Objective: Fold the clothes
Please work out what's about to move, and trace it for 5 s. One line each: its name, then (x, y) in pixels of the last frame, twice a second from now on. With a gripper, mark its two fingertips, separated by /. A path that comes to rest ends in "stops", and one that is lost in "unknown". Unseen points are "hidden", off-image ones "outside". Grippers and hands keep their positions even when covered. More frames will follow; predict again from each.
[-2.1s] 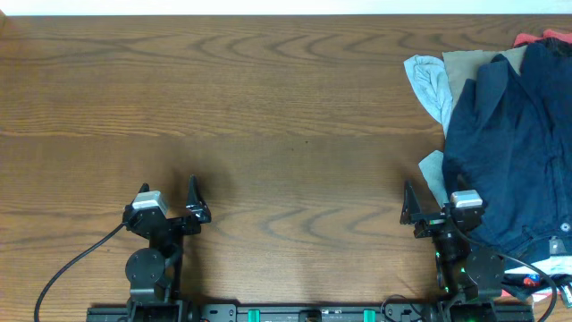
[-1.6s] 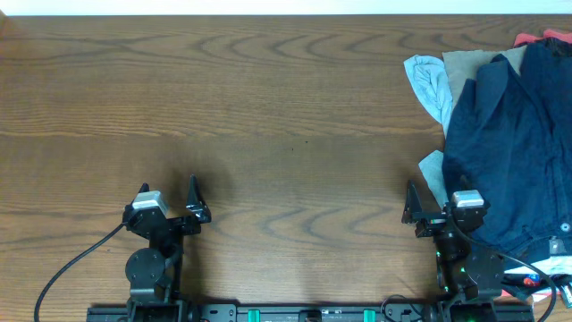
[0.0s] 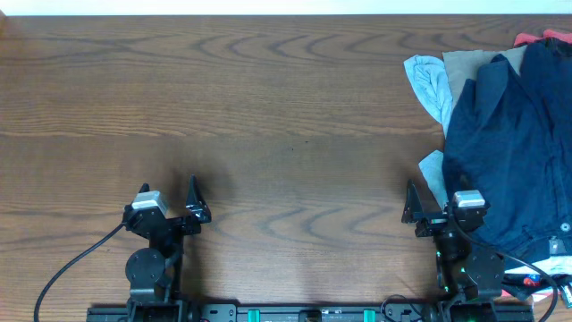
navy blue shorts: (517, 157) (517, 157) (517, 157) (517, 157) (517, 157) (506, 155) (491, 151) (428, 142) (418, 140) stops
robot's left gripper: (148, 185)/(192, 178) (159, 194)/(203, 188) (143, 185)/(192, 178) (143, 167)/(193, 161) (147, 166)/(196, 160) (147, 166)/(195, 160) (147, 166)/(195, 160) (150, 161)/(197, 154) (198, 172)/(235, 158) (273, 196)/(309, 185) (336, 218)/(356, 213)
robot's right gripper: (411, 180)/(460, 176) (411, 184)/(459, 181) (424, 161)/(475, 162) (435, 137)/(480, 142) (442, 146)/(466, 150) (454, 154)/(454, 154) (419, 116)/(419, 116) (308, 134)/(346, 121) (392, 164)/(440, 165) (417, 177)/(466, 183) (417, 178)/(466, 185)

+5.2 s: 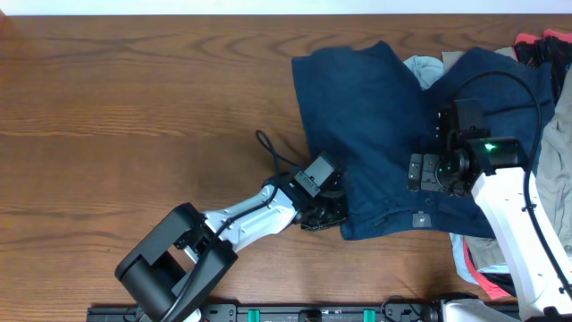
navy blue shorts: (417, 140) (353, 148) (261, 144) (261, 144) (261, 144) (259, 145) (256, 148) (255, 149) (267, 151) (315, 148) (307, 128)
robot's left gripper: (344, 219)/(345, 219) (226, 164)/(227, 164) (168, 200)/(196, 167) (218, 264)/(251, 232) (246, 273)/(266, 244) (242, 254)/(243, 253) (227, 254)/(227, 253) (224, 258)/(224, 257) (232, 248)/(233, 247) (267, 254)/(268, 254) (230, 181)/(231, 180)
robot's right gripper: (417, 178)/(466, 185) (417, 178)/(466, 185) (415, 177)/(464, 183) (401, 168)/(446, 176) (400, 168)/(445, 176) (400, 170)/(445, 182) (382, 189)/(418, 206) (384, 184)/(396, 192) (403, 200)/(403, 200) (479, 207)/(479, 207) (448, 123)/(448, 123)

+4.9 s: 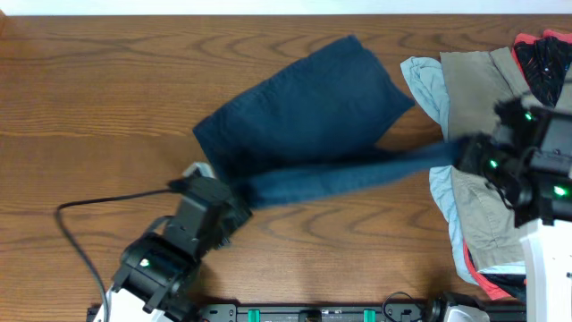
navy blue shorts: (307, 129) (304, 124) (295, 119) (290, 120) (290, 118) (295, 151) (290, 181) (295, 189) (307, 190) (318, 190) (323, 191)
robot's left gripper: (244, 197)/(244, 196) (203, 138)/(204, 137) (182, 150)/(198, 117) (183, 162)/(205, 132) (210, 150)/(211, 149) (214, 184)/(215, 183) (217, 164)/(217, 164) (221, 173)/(222, 173) (259, 168)/(259, 168) (327, 171)/(339, 168) (262, 172)/(291, 154)
robot's right gripper: (462, 140)/(462, 140) (399, 69)/(399, 69) (345, 71)/(381, 74) (366, 109)/(402, 117) (372, 117)/(409, 124) (346, 142)/(346, 142) (267, 208)/(271, 206) (359, 156)/(368, 156) (376, 186)/(383, 186) (367, 189)/(377, 188) (420, 166)/(434, 167)

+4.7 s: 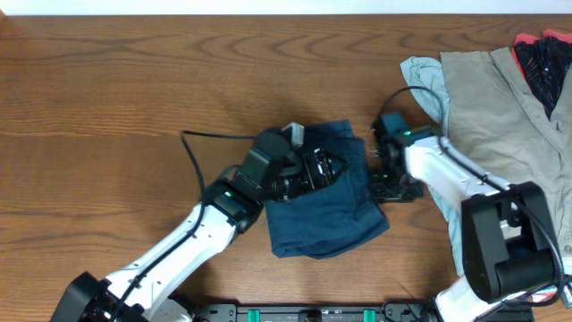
navy blue shorts: (323, 191) (323, 191) (323, 189) (198, 107) (175, 103) (152, 98) (133, 94) stops
robot's left gripper: (316, 174)/(345, 162) (249, 176)/(280, 159) (275, 168)/(276, 168) (141, 107)/(148, 98) (103, 160)/(116, 125) (207, 187)/(245, 178) (189, 201)/(234, 195) (131, 224)/(183, 224) (128, 229)/(180, 229) stops
robot's right gripper: (385, 199)/(398, 198) (419, 163)/(434, 164) (415, 167)/(430, 168) (415, 167)/(431, 169) (412, 167)/(433, 169) (396, 148)/(430, 151) (425, 154)/(472, 160) (430, 203)/(482, 203) (424, 227)/(475, 227) (412, 201)/(466, 186) (406, 181)/(457, 171)

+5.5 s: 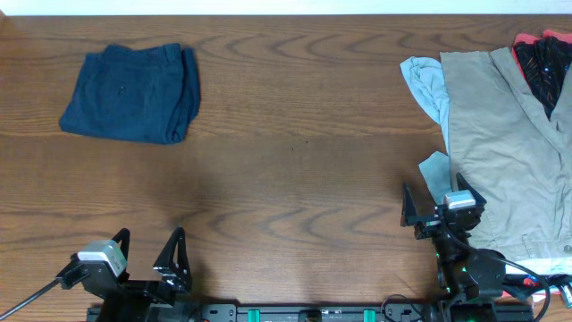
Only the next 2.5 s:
robot's left gripper: (129, 229)/(181, 228) (129, 229)/(181, 228) (129, 211)/(173, 193) (144, 188)/(185, 177) stops

